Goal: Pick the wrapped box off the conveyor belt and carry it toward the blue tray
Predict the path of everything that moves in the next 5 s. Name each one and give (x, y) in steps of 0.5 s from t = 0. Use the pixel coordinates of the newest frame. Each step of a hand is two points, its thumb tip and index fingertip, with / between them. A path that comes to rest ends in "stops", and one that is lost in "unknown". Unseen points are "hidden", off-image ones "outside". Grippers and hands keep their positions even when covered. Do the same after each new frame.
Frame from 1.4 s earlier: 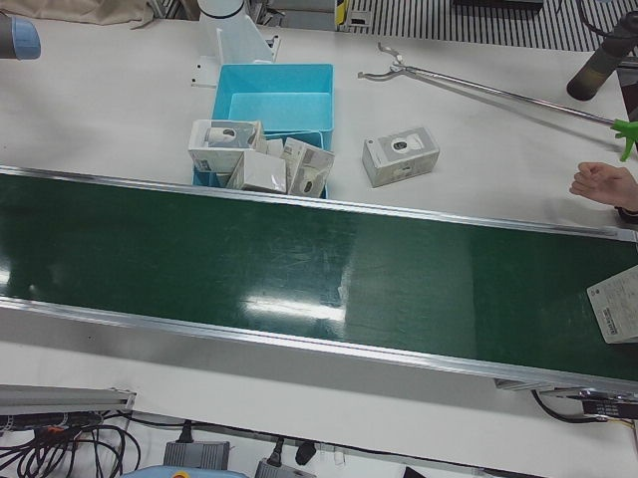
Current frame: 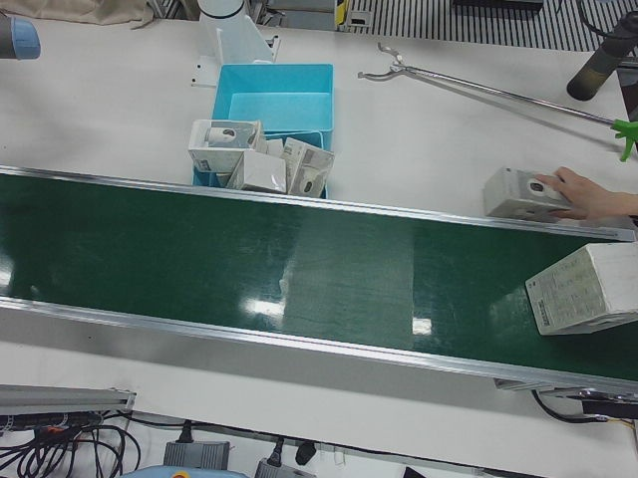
large wrapped white box: (591, 288) (568, 285) (545, 282) (521, 279) (495, 276) (470, 272) (444, 269) (419, 267) (394, 264) (369, 261) (344, 258)

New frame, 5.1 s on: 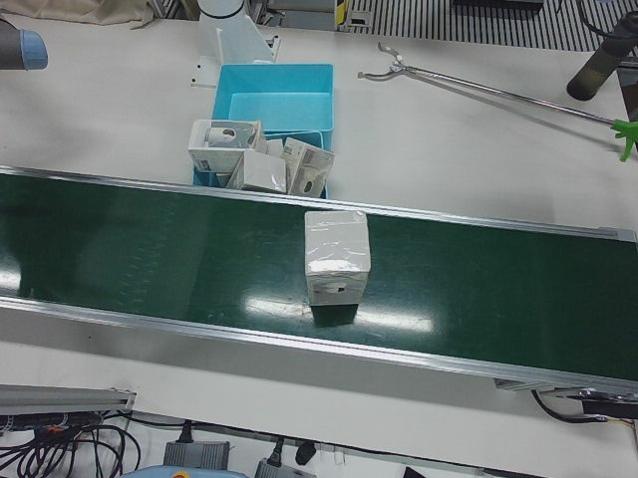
large wrapped white box: (337, 257) (311, 254) (284, 252) (258, 249) (235, 246) (212, 243) (189, 240) (166, 238) (144, 235) (122, 233) (100, 230)
blue plastic tray: (260, 174) (260, 174) (260, 174) (260, 174) (260, 174) (260, 174) (260, 174) (260, 174) (260, 174) (324, 176) (390, 177)
white box with gray picture: (227, 146) (227, 146) (227, 146) (227, 146) (227, 146) (227, 146) (227, 146) (227, 146) (227, 146) (309, 145) (394, 144)
small wrapped white box: (256, 178) (256, 178) (256, 178) (256, 178) (256, 178) (256, 178) (256, 178) (256, 178) (256, 178) (329, 185) (406, 192)
small white camera box: (306, 170) (306, 170) (306, 170) (306, 170) (306, 170) (306, 170) (306, 170) (306, 170) (306, 170) (346, 172) (388, 173)
metal reacher with green handle: (508, 97) (508, 97) (508, 97) (508, 97) (508, 97) (508, 97) (508, 97) (510, 96) (520, 92) (557, 101) (596, 111)
human hand on the left: outside outside outside (555, 206)/(546, 188) (557, 219)/(557, 201) outside outside outside outside outside outside

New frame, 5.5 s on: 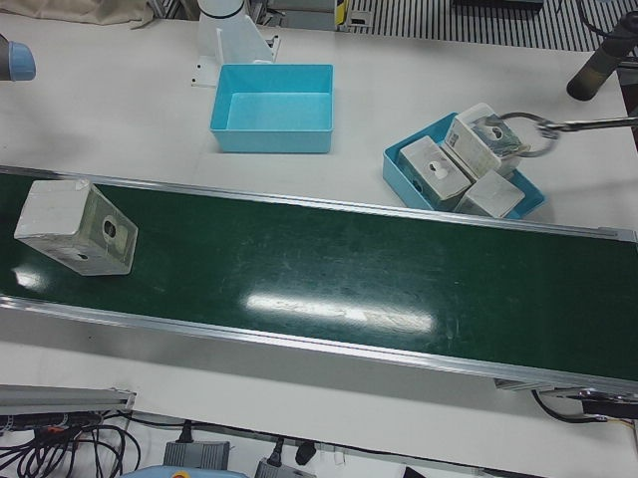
large wrapped white box: (77, 227) (55, 225) (34, 222) (16, 219) (2, 216) (1, 213) (0, 209) (30, 173) (121, 134) (194, 120) (235, 127)
blue plastic tray: (273, 108) (262, 132) (250, 156) (249, 162) stops
blue plastic tray: (462, 179) (462, 179) (462, 179) (462, 179) (465, 178) (485, 170) (505, 163) (544, 162) (536, 168) (526, 173) (529, 175)
white box with gray picture: (485, 142) (485, 142) (485, 142) (485, 142) (488, 140) (503, 129) (518, 117) hidden hidden hidden hidden
small wrapped white box: (488, 200) (488, 200) (488, 200) (488, 200) (494, 197) (526, 181) (557, 164) (574, 197) (578, 211) stops
small white camera box: (433, 174) (433, 174) (433, 174) (433, 174) (437, 174) (461, 172) (485, 170) hidden hidden hidden hidden
metal reacher with green handle: (636, 122) (546, 143) (454, 165) (451, 121) (449, 83) stops
white five-fingered robot hand: outside outside outside outside outside outside outside (22, 124)/(12, 182) (107, 106)/(104, 150) (178, 91)/(185, 130) (215, 83)/(231, 129)
human hand on the left: outside outside (626, 134)/(612, 160) (593, 128)/(589, 121) (565, 123)/(569, 91) (562, 119)/(564, 108) (558, 116)/(560, 125) (618, 150)/(616, 160) (609, 159)/(599, 133) (588, 155)/(574, 115) (576, 147)/(563, 121)

